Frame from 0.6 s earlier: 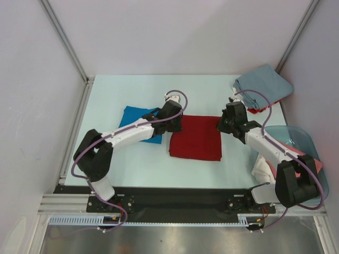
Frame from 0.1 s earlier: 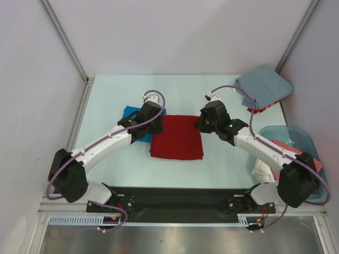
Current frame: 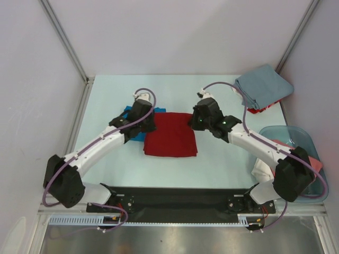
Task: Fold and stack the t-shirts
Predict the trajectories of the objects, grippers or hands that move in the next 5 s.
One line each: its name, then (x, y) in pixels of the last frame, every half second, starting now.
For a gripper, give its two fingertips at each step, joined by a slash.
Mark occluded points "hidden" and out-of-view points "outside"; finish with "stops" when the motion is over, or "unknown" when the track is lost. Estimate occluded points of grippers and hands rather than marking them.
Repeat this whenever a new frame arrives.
folded dark red t-shirt: (171, 134) (150, 128) (138, 124) (139, 123) (141, 125) (141, 125) (141, 125) (114, 126) (100, 127) (97, 127) (97, 127)
robot's left gripper: (154, 125)/(154, 125) (123, 115)/(123, 115) (124, 113)/(124, 113) (117, 115)/(131, 110) (117, 113)/(133, 108) (165, 122)/(179, 124) (171, 128)/(185, 131) (142, 126)/(155, 124) (134, 128)/(150, 126) (139, 139)/(155, 140) unknown
robot's right gripper: (190, 124)/(190, 124) (159, 115)/(159, 115) (155, 114)/(155, 114) (161, 110)/(172, 111) (171, 119)/(182, 120) (200, 127)/(210, 128) (208, 131)/(218, 132) (210, 132)/(220, 133) (207, 139)/(221, 140) (204, 139)/(219, 139) unknown

